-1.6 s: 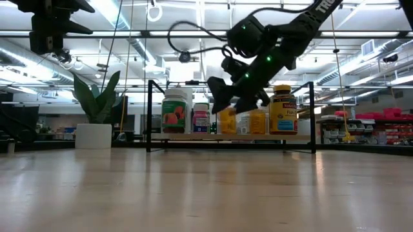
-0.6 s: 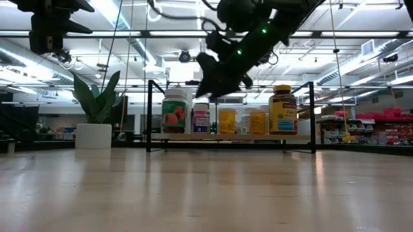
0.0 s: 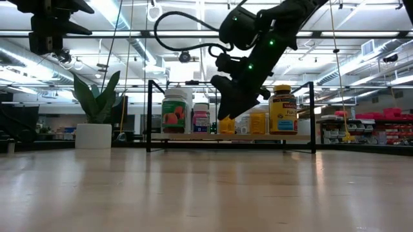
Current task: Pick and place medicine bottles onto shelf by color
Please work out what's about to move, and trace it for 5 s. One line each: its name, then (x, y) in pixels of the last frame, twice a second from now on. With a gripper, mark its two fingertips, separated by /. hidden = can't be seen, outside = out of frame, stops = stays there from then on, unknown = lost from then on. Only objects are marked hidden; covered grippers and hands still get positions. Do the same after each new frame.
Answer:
robot's left gripper: (90, 34)/(92, 14) (90, 33)/(92, 14) (93, 30)/(94, 11) (99, 31)/(101, 13) outside outside outside outside outside outside outside
robot's right gripper: (220, 119)/(230, 118) (220, 118)/(231, 118) (226, 107)/(237, 109) (232, 35)/(238, 44) outside outside outside outside (327, 15)/(326, 15) (325, 23)/(325, 24) (320, 34)/(320, 34)

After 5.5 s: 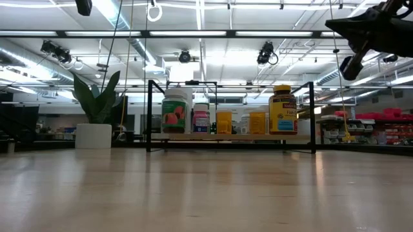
robot's left gripper: outside outside outside outside outside (126, 12)/(126, 5) (112, 13)/(111, 6) (112, 42)/(110, 33) (111, 59)/(110, 51) (107, 77)/(107, 63) (108, 75)/(106, 64)
robot's right gripper: (326, 23)/(326, 23) (330, 27)/(329, 28) (333, 54)/(331, 56) (327, 53)/(326, 55) (327, 61)/(326, 63) stops

